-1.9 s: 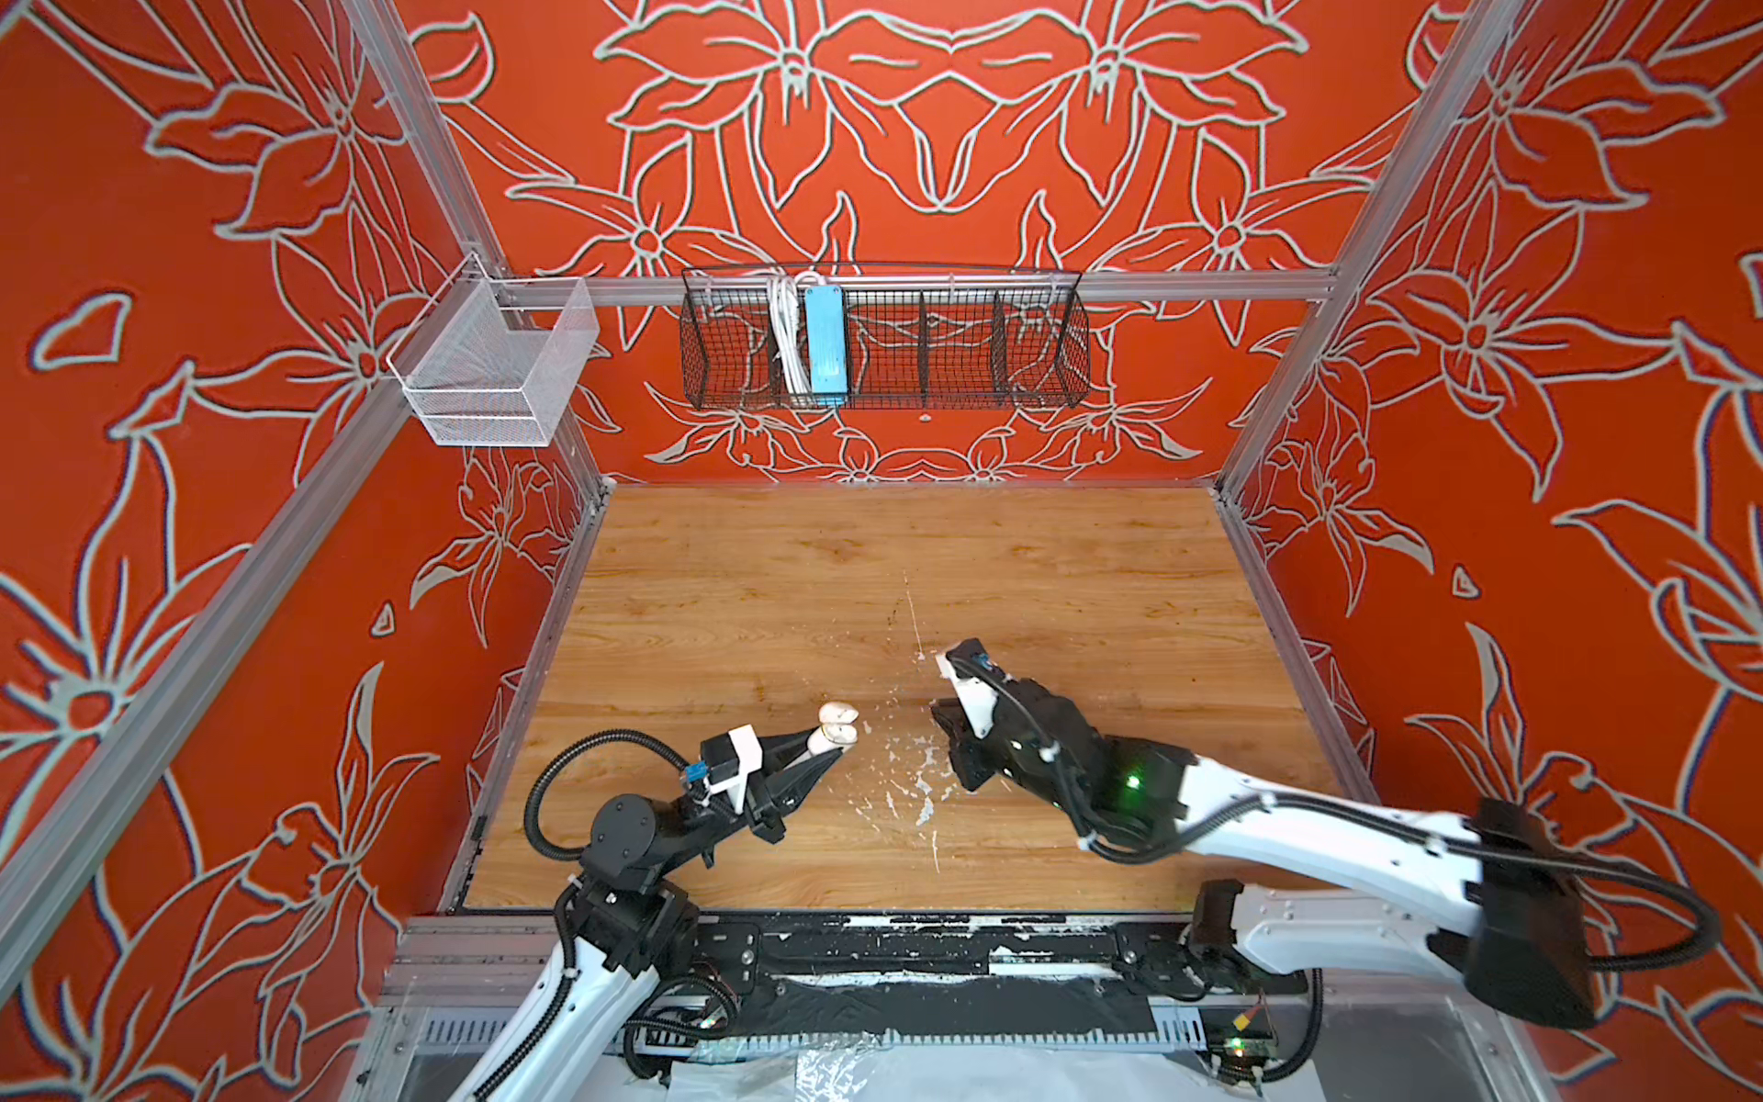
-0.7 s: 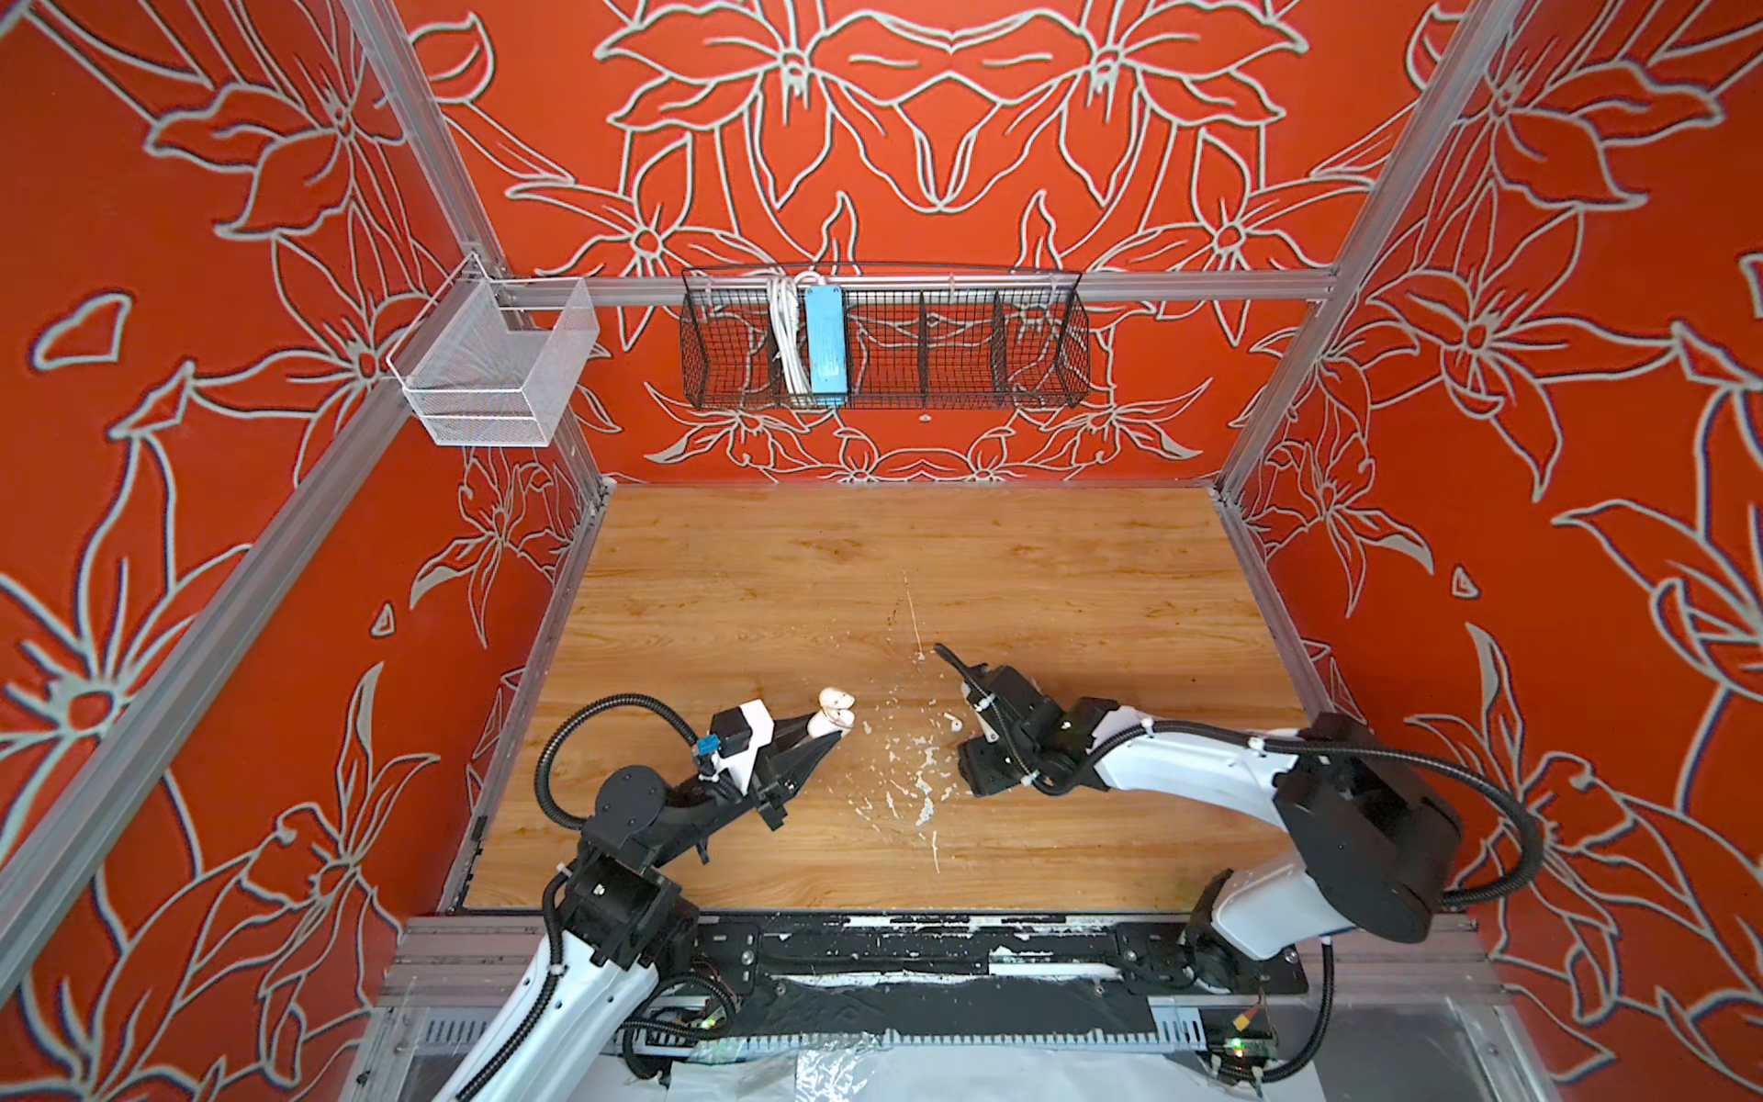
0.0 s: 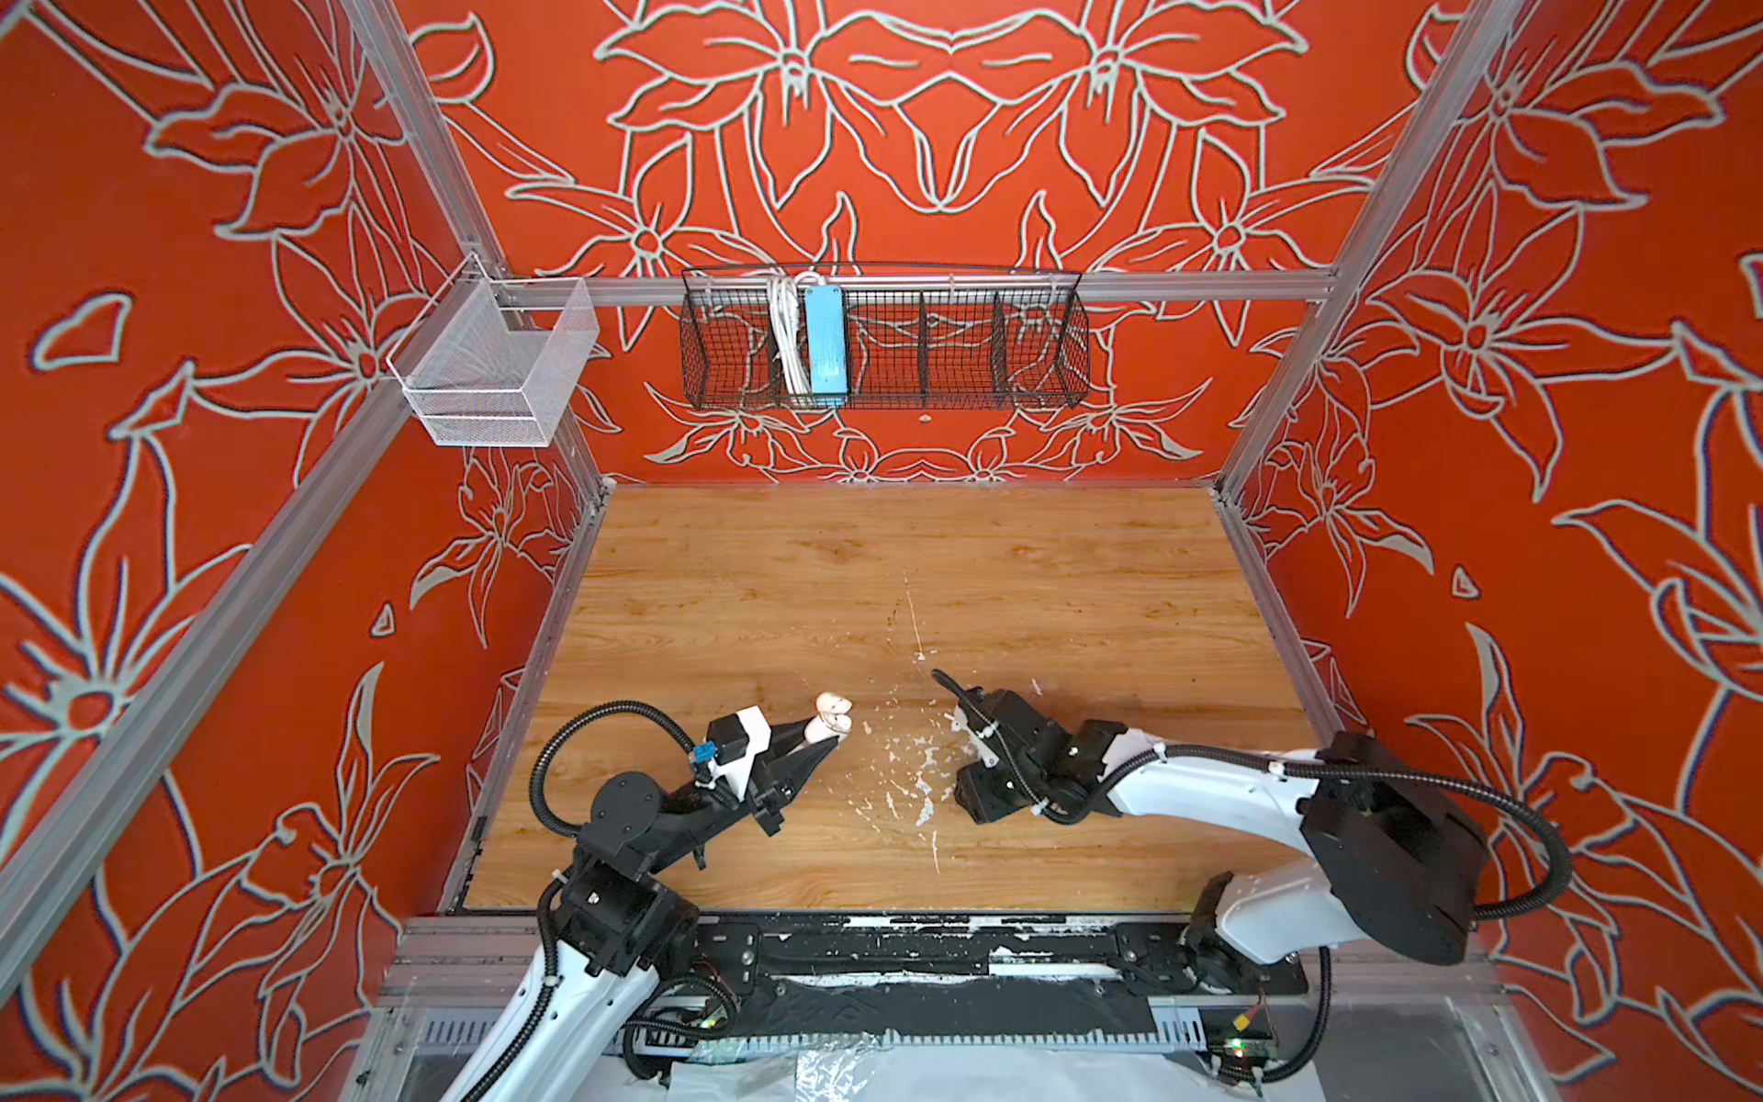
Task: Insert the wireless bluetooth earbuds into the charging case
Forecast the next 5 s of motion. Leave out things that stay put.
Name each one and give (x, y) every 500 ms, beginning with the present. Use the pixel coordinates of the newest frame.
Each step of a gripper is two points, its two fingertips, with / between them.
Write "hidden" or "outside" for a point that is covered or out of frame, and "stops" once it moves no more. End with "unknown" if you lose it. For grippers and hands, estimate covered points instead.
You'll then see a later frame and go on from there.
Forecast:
cream earbud charging case: (829, 716) (827, 719) (826, 719) (827, 719) (828, 719) (835, 718) (842, 701) (834, 670) (823, 658) (813, 651) (803, 645)
small white earbud: hidden hidden hidden hidden hidden hidden (909, 661) (869, 657) (839, 652) (827, 645) (815, 637)
left gripper: (815, 719)/(840, 738) (813, 723)/(835, 743) (813, 725)/(835, 744) (813, 725)/(835, 744) (815, 725)/(837, 744) (821, 721)/(843, 742) (827, 702)/(850, 724) (817, 674)/(843, 696) (807, 664)/(834, 686) (798, 658)/(825, 680) (789, 652)/(816, 674)
right gripper: (959, 782)/(970, 802) (957, 796)/(969, 811) (950, 794)/(961, 808) (945, 788)/(956, 801) (947, 783)/(956, 795) (940, 732)/(944, 743) (913, 657)/(908, 669) (874, 650)/(867, 665) (848, 644)/(839, 661) (835, 635)/(827, 652) (823, 626)/(815, 643)

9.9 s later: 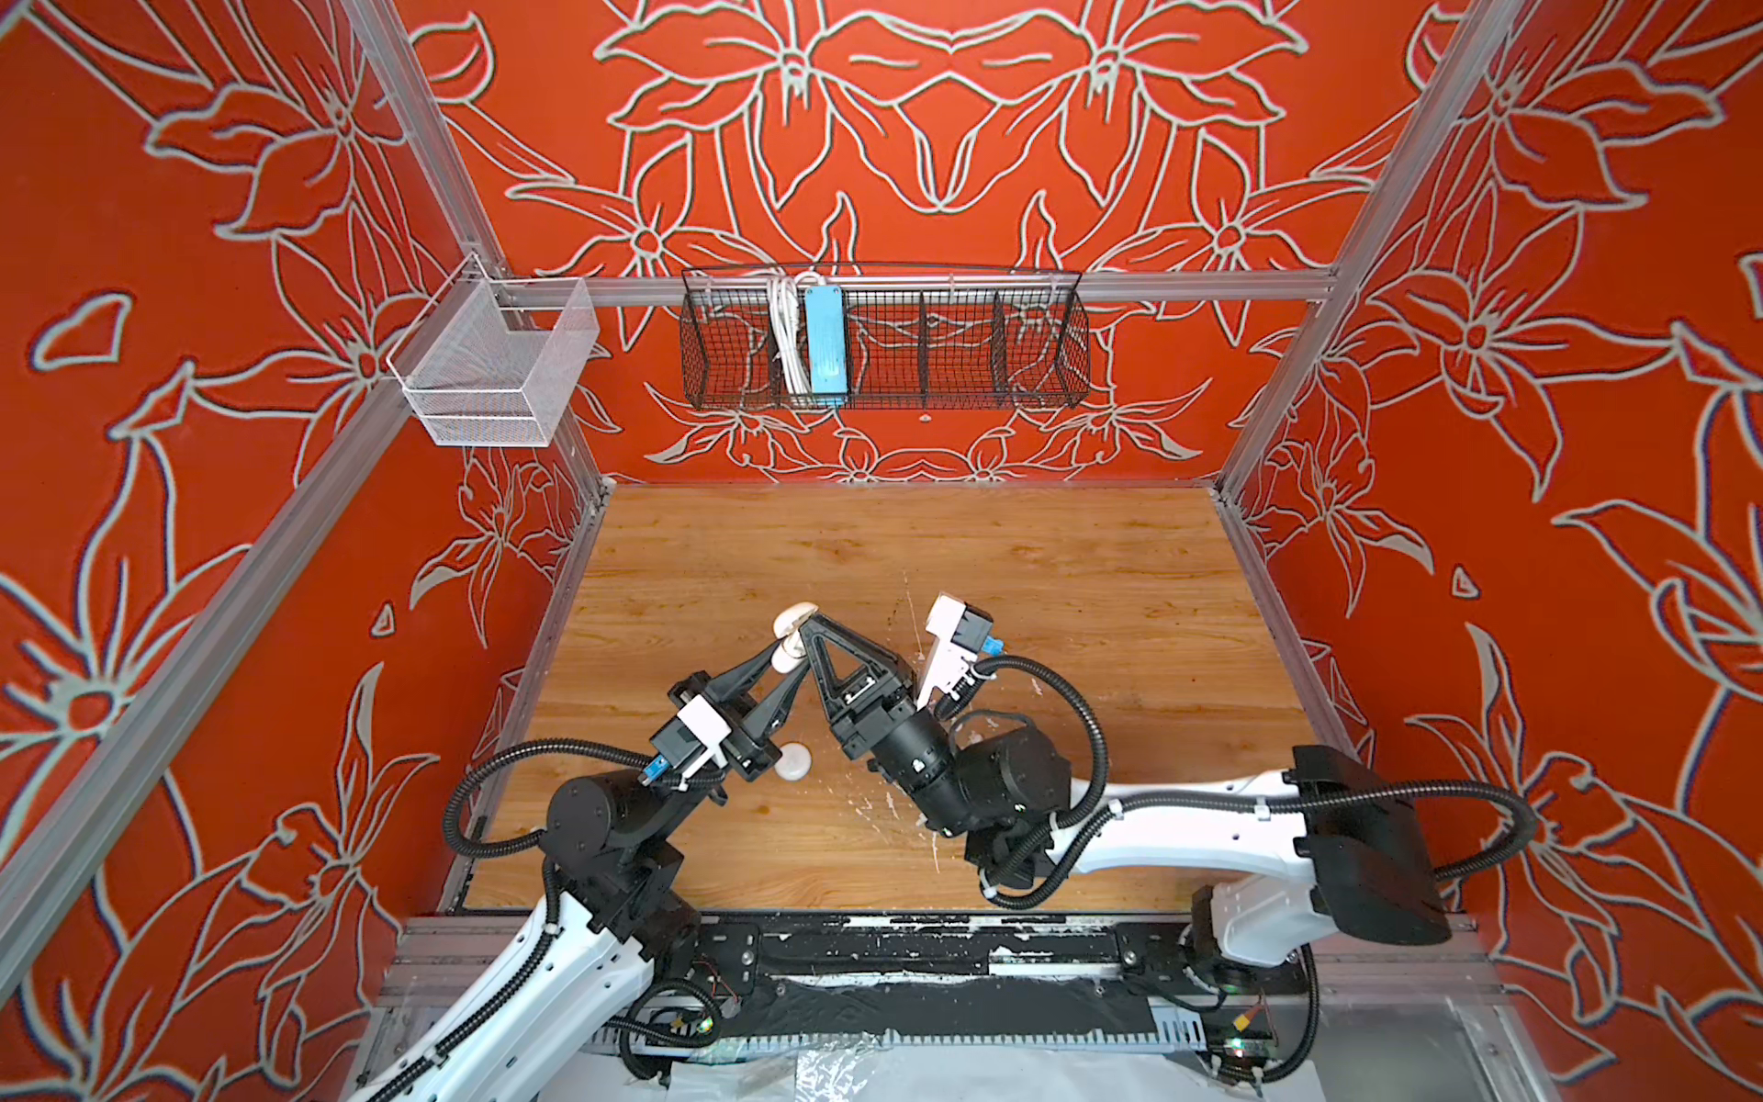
cream earbud charging case: (793, 636) (788, 639) (792, 642) (798, 647) (802, 656) (816, 692) (856, 701) (846, 680) (848, 672) (849, 675) hidden
left gripper: (777, 647)/(807, 667) (772, 650)/(802, 669) (775, 652)/(803, 673) (782, 655)/(807, 680) (786, 665)/(811, 690) (802, 684)/(824, 711) (845, 691)/(864, 714) (837, 680)/(857, 688) (837, 667)/(859, 684) (841, 662)/(866, 685) (808, 630)/(837, 653)
right gripper: (813, 617)/(802, 634) (807, 622)/(799, 639) (810, 628)/(800, 645) (815, 638)/(802, 655) (831, 654)/(811, 678) (894, 664)/(864, 689) (923, 661)/(892, 698) (1000, 663)/(965, 682) (1007, 688)/(977, 705) (996, 701)/(965, 720) (968, 711)/(937, 728)

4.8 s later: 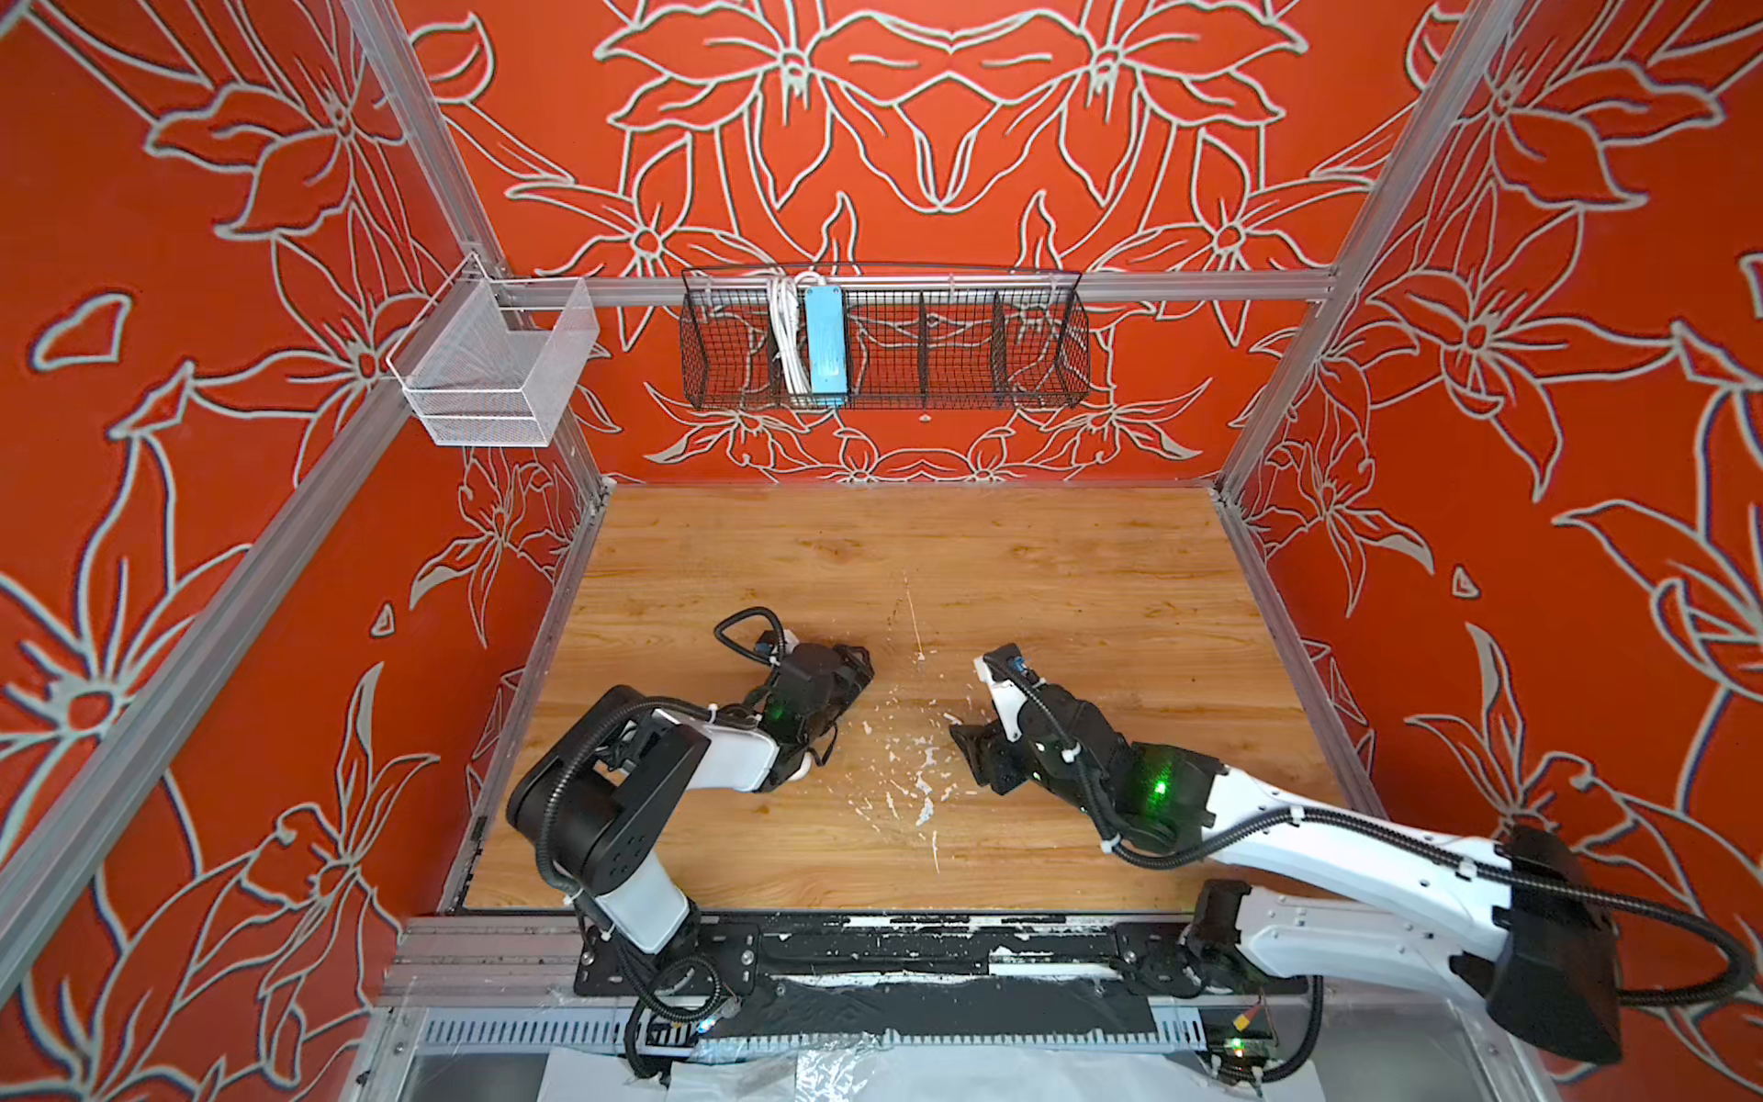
round white case: (793, 760) (793, 760) (793, 760) hidden hidden hidden hidden hidden hidden (878, 739) (885, 754)
left gripper: (846, 647)/(873, 675) (733, 595)/(766, 609) (722, 700)/(746, 730) (704, 699)/(728, 733) (698, 697)/(721, 733) (699, 697)/(721, 735) (702, 701)/(724, 736) (730, 702)/(748, 728) (768, 701)/(779, 719) (807, 707)/(812, 720) (850, 740)/(852, 768)
right gripper: (981, 708)/(950, 727) (942, 716)/(909, 730) (813, 738)/(788, 769) (802, 741)/(772, 774) (802, 741)/(774, 774) (799, 741)/(772, 772) (801, 746)/(776, 774) (827, 738)/(802, 768) (862, 726)/(835, 759) (891, 719)/(865, 756) (895, 731)/(881, 774)

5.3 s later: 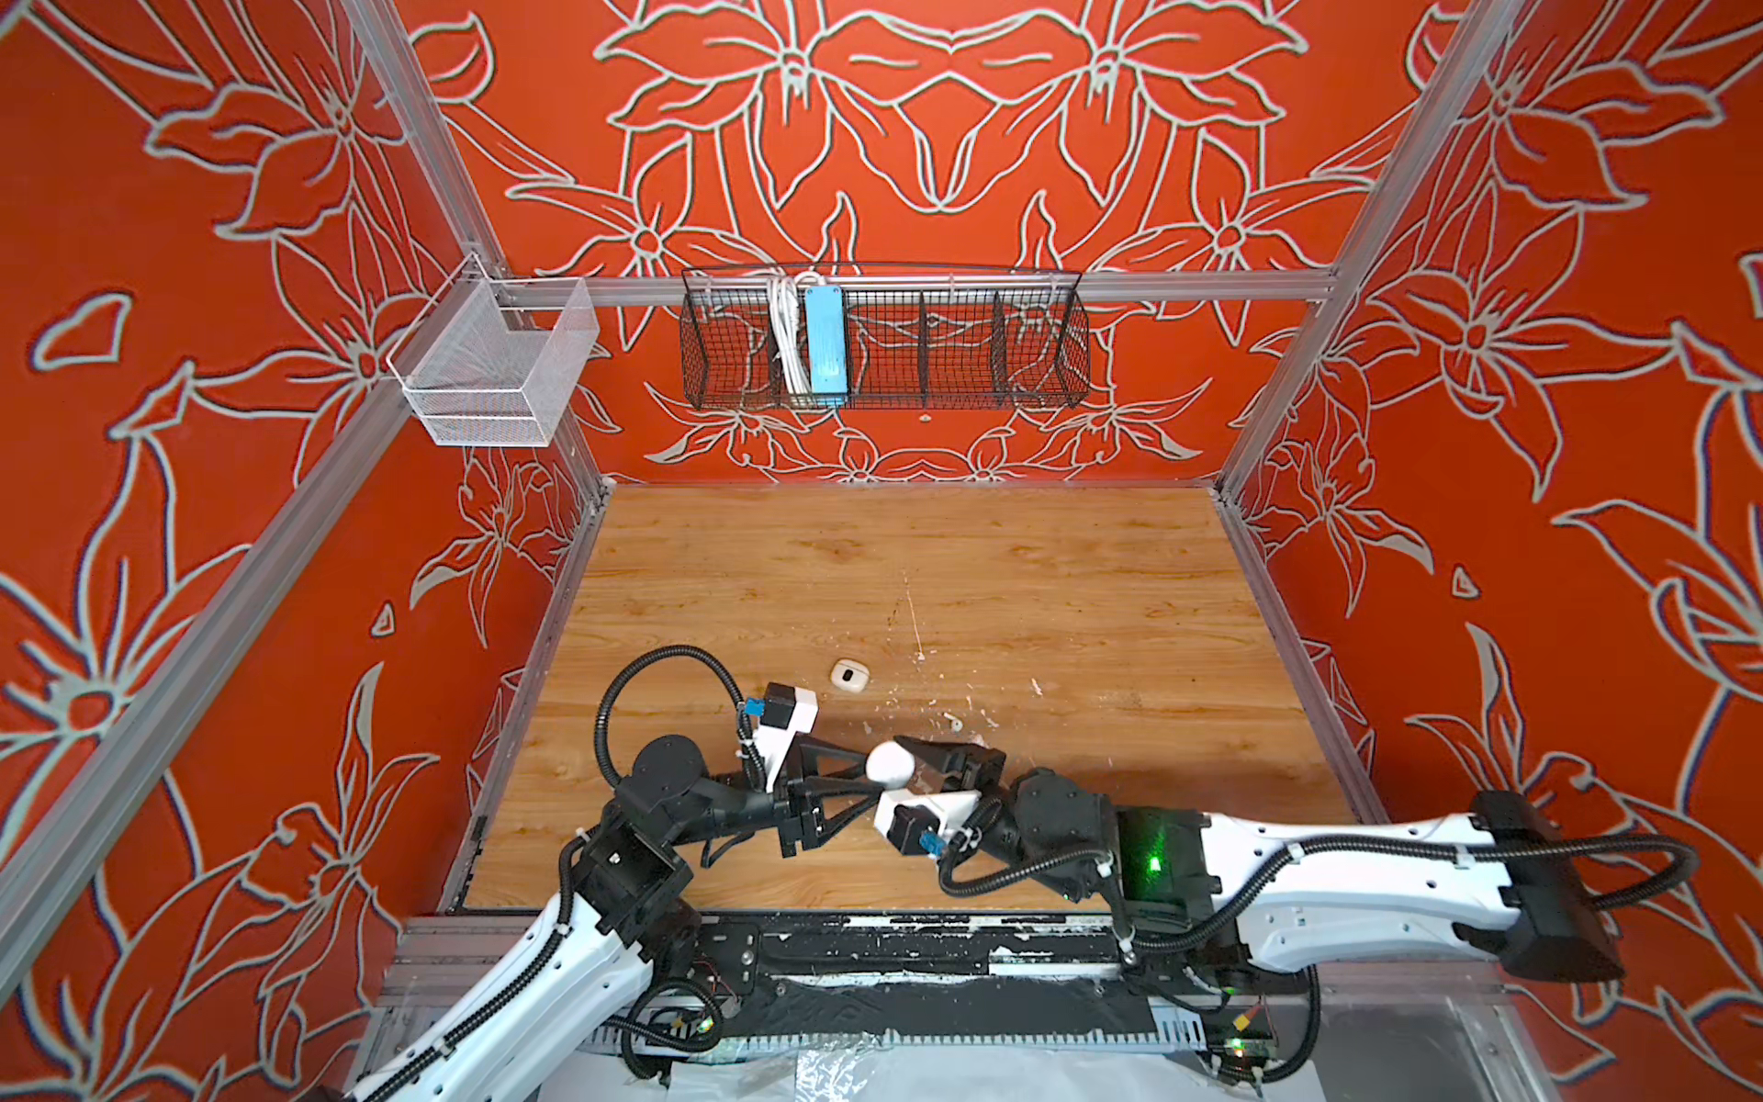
round white case: (890, 763) (890, 760) (886, 764) (883, 763) (862, 734) hidden hidden hidden hidden hidden (937, 730)
left gripper: (876, 760)/(876, 796) (868, 744)/(873, 793) (876, 754)/(875, 791) (879, 758)/(883, 784) (854, 733)/(872, 748) (895, 718)/(918, 742) (934, 717)/(956, 748) (935, 713)/(958, 745) (937, 725)/(963, 762) (906, 741)/(920, 780) (827, 689)/(826, 727)
right gripper: (898, 738)/(890, 785) (901, 736)/(890, 782) (895, 740)/(886, 786) (891, 739)/(883, 788) (943, 699)/(911, 755) (1014, 676)/(974, 711) (1056, 679)/(1019, 690) (1083, 681)/(1044, 680) (1101, 685)/(1063, 680) (1080, 692)/(1046, 693) (992, 702)/(969, 720)

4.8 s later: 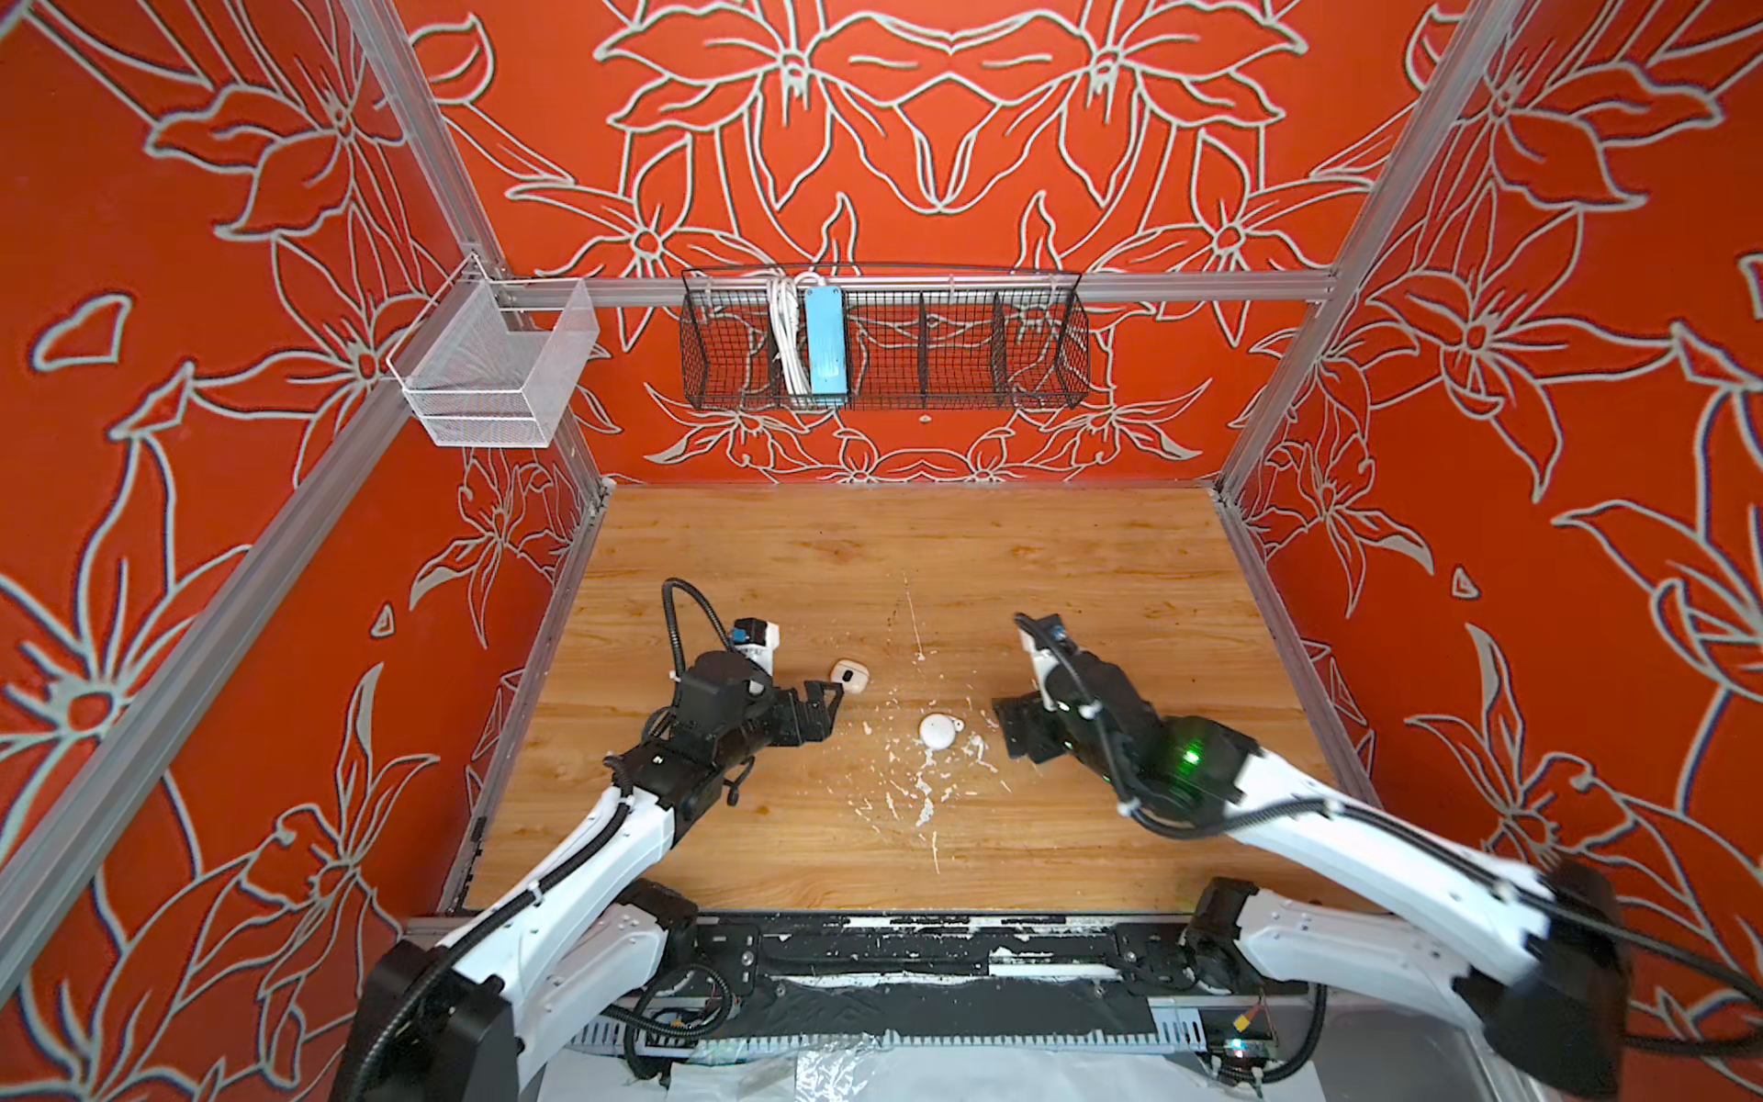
round white case: (937, 730) (937, 730) hidden hidden hidden hidden hidden hidden (880, 727) (887, 731) (872, 740)
left gripper: (837, 686)/(832, 725) (813, 694)/(818, 730) (807, 694)/(813, 733) (807, 694)/(811, 735) (808, 697)/(809, 741) (809, 703)/(808, 749) (810, 708)/(807, 758) (832, 722)/(824, 765) (843, 731)/(839, 766) (839, 738)/(850, 765) (850, 743)/(846, 783)
right gripper: (1019, 694)/(995, 708) (950, 714)/(931, 738) (928, 708)/(906, 736) (920, 712)/(900, 738) (910, 717)/(890, 742) (897, 722)/(876, 749) (884, 727)/(862, 755) (886, 715)/(864, 751) (893, 705)/(872, 747) (898, 709)/(879, 751) (883, 718)/(867, 762)

